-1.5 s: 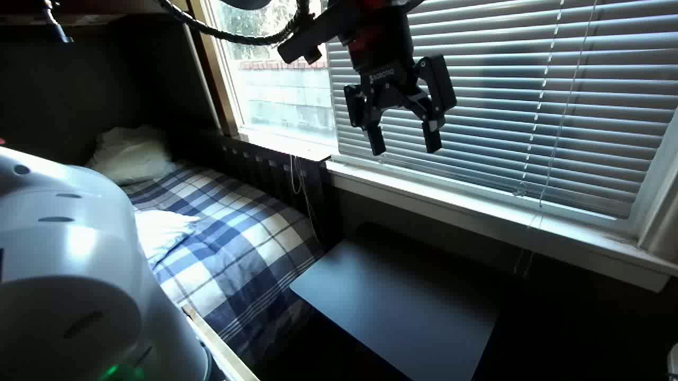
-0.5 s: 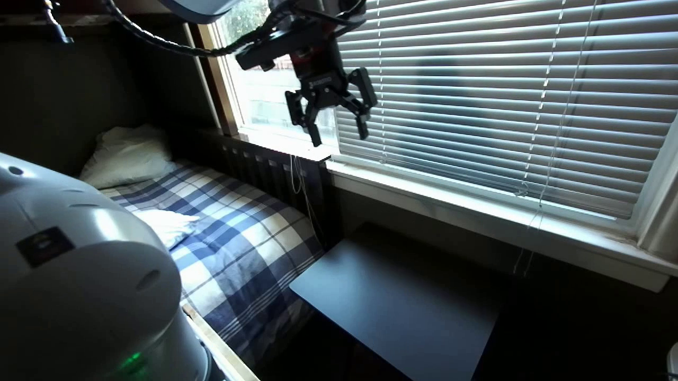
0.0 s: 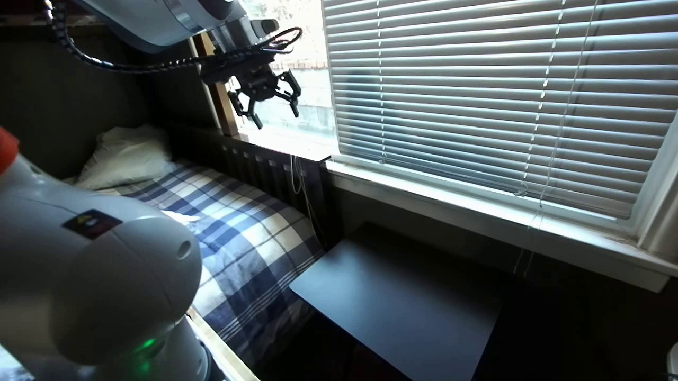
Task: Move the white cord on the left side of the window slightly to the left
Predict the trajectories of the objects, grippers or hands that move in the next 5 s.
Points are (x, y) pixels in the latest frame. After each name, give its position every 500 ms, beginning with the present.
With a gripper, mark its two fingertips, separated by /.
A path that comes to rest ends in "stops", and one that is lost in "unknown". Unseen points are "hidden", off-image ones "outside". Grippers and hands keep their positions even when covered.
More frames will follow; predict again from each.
white cord: (295, 169) (295, 169) (295, 169) (295, 169) (295, 169) (295, 169) (295, 169) (295, 169) (296, 169) (293, 169) (280, 167)
gripper: (297, 117)/(264, 128) (304, 103)/(276, 112) (301, 101)/(274, 110) (284, 101)/(257, 109) (300, 95)/(273, 104) (300, 99)/(277, 107) (302, 98)/(278, 107) (301, 98)/(281, 105) (294, 104)/(287, 106) (281, 107)/(281, 107) (260, 102)/(259, 102)

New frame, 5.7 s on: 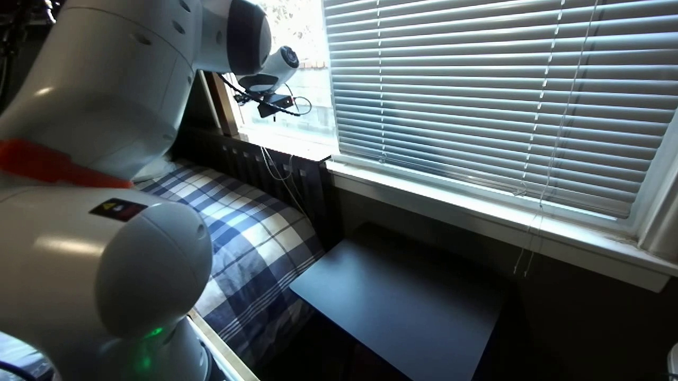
gripper: (241, 105)/(241, 105) (240, 103)/(240, 103) (236, 115)/(235, 115) (234, 100)/(233, 100) (227, 72)/(227, 72) (225, 50)/(224, 50) (210, 22)/(210, 22) outside outside (252, 4)/(252, 4) (249, 5)/(249, 5)

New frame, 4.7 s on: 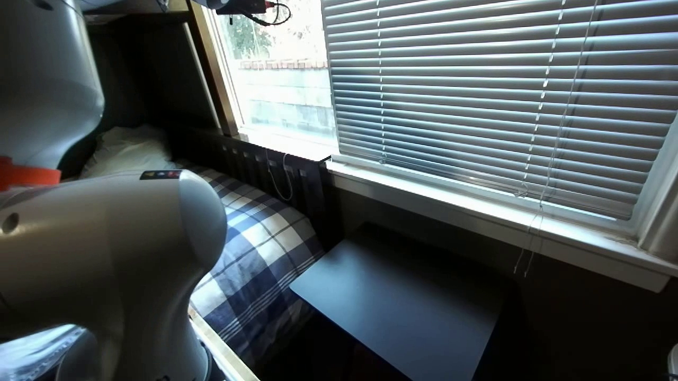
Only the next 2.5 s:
white cord: (270, 166) (274, 168) (287, 173) stops
gripper: (250, 4)/(250, 4) (253, 6)/(253, 6) (267, 18)/(265, 18) (268, 55)/(252, 54) (251, 88)/(221, 80) (255, 104)/(224, 96)

